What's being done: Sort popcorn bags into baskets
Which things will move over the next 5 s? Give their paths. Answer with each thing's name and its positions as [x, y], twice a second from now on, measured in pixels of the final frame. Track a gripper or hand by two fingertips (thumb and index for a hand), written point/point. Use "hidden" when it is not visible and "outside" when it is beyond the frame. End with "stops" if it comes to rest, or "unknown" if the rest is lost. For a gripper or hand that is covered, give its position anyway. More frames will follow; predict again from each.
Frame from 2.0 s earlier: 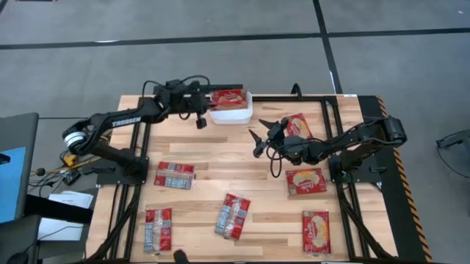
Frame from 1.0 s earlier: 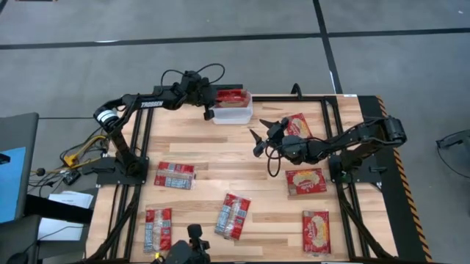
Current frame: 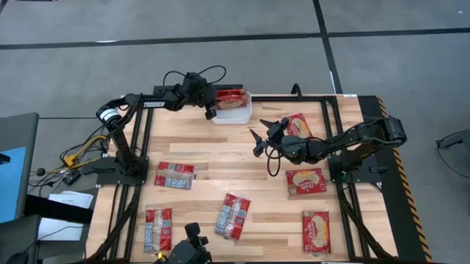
red popcorn bag: [298, 129] [298, 129] [298, 129] [298, 129] [298, 129] [298, 129] [298, 129] [298, 129] [298, 129] [290, 129] [279, 129]
robot's left gripper: [220, 98]/[221, 100] [219, 97]/[220, 99] [219, 94]/[220, 97] [221, 88]/[222, 91] [218, 85]/[219, 89] [221, 119]/[222, 122] [222, 125]/[222, 129] [218, 130]/[219, 133] [216, 130]/[217, 133] [216, 131]/[217, 134] [223, 134]/[223, 137]
robot's right gripper: [250, 130]/[260, 120] [250, 130]/[260, 120] [250, 130]/[260, 121] [250, 131]/[260, 121] [262, 125]/[273, 117] [289, 135]/[300, 130] [295, 137]/[307, 133] [299, 138]/[310, 134] [291, 145]/[301, 140] [293, 145]/[294, 144] [283, 148]/[283, 148]

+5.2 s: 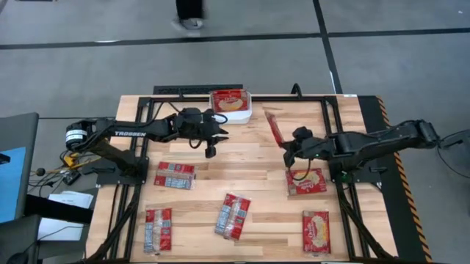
red popcorn bag: [275, 129] [263, 140] [255, 153] [254, 159] [255, 160] [251, 158] [231, 152] [226, 151] [225, 150] [228, 145] [225, 149]
robot's left gripper: [229, 134]/[229, 138] [233, 127]/[234, 138] [236, 129]/[236, 143] [237, 146]/[235, 152] [243, 151]/[243, 151] [236, 147]/[236, 147] [237, 147]/[237, 147] [223, 160]/[221, 164] [225, 158]/[222, 169] [222, 157]/[221, 163] [222, 162]/[222, 162]
robot's right gripper: [280, 143]/[280, 143] [272, 154]/[272, 154] [268, 169]/[268, 169] [269, 172]/[269, 172] [268, 172]/[268, 172] [269, 157]/[270, 153] [268, 149]/[273, 143] [262, 149]/[267, 143] stops

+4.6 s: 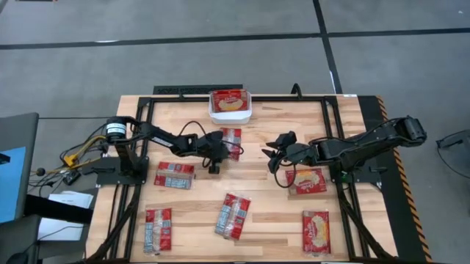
red popcorn bag: [230, 144] [224, 150] [222, 151] [230, 152] [238, 153] [242, 154] [245, 155] [247, 155] [248, 155] [249, 154] [250, 147]
robot's left gripper: [223, 157]/[222, 160] [222, 159]/[222, 159] [218, 152]/[218, 152] [221, 159]/[221, 159] [220, 150]/[219, 153] [235, 141]/[233, 159] [241, 144]/[240, 153] [238, 145]/[238, 145] [235, 149]/[235, 149] [243, 139]/[242, 149] [247, 140]/[246, 151]
robot's right gripper: [262, 150]/[266, 144] [261, 152]/[265, 146] [240, 160]/[244, 149] [229, 161]/[232, 151] [245, 154]/[245, 154] [252, 157]/[252, 156] [253, 159]/[253, 158] [255, 155]/[256, 153] stops

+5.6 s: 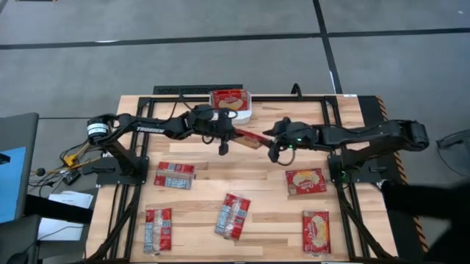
red popcorn bag: [250, 139] [246, 137] [245, 136] [244, 138] [243, 138] [238, 119] [229, 105] stops
operator's hand: outside outside outside outside outside outside [178, 263]/[184, 260] [185, 259]/[192, 252] [187, 255]/[194, 248] stops
robot's left gripper: [244, 134]/[244, 134] [234, 128]/[234, 128] [235, 131]/[235, 131] [232, 123]/[232, 129] [236, 131]/[236, 132] [232, 116]/[232, 117] [220, 96]/[220, 96] [224, 97]/[224, 97] stops
robot's right gripper: [259, 141]/[263, 133] [263, 137]/[267, 129] [257, 136]/[258, 134] [258, 138]/[258, 138] [255, 138]/[255, 138] [255, 132]/[258, 126] [258, 127]/[263, 120] stops

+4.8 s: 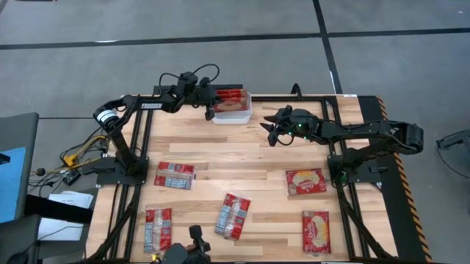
robot's left gripper: [224, 99]/[224, 99] [224, 98]/[224, 98] [225, 101]/[225, 101] [224, 101]/[224, 101] [225, 99]/[225, 100] [223, 93]/[224, 98] [219, 88]/[221, 94] [211, 112]/[213, 118] [193, 158]/[193, 163] [184, 176]/[183, 185] [183, 179]/[182, 188]
robot's right gripper: [260, 124]/[264, 118] [260, 124]/[264, 118] [259, 124]/[263, 119] [259, 124]/[263, 118] [259, 125]/[263, 119] [259, 126]/[263, 120] [258, 128]/[261, 122] [258, 129]/[261, 124] [247, 151]/[248, 145] [244, 148]/[246, 140] [244, 149]/[246, 141]

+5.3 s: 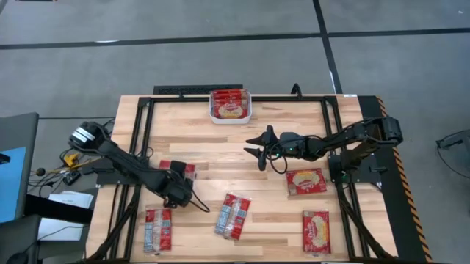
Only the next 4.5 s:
red popcorn bag: [176, 174] [183, 166] [200, 173] [199, 173] [198, 173] [200, 173] [214, 168] [225, 162] [226, 163] [230, 161]
robot's left gripper: [181, 180]/[180, 187] [187, 175]/[187, 176] [209, 164]/[209, 164] [192, 154]/[192, 157] [184, 139]/[186, 149] [182, 139]/[184, 150] [185, 149]/[185, 160] [203, 159]/[201, 169] [209, 159]/[206, 168] [214, 165]/[213, 166]
robot's right gripper: [244, 149]/[246, 141] [244, 150]/[245, 144] [242, 163]/[242, 153] [225, 164]/[226, 153] [210, 176]/[209, 167] [213, 172]/[213, 171] [226, 164]/[226, 164] [238, 166]/[238, 165] [241, 166]/[241, 158] [249, 176]/[247, 168]

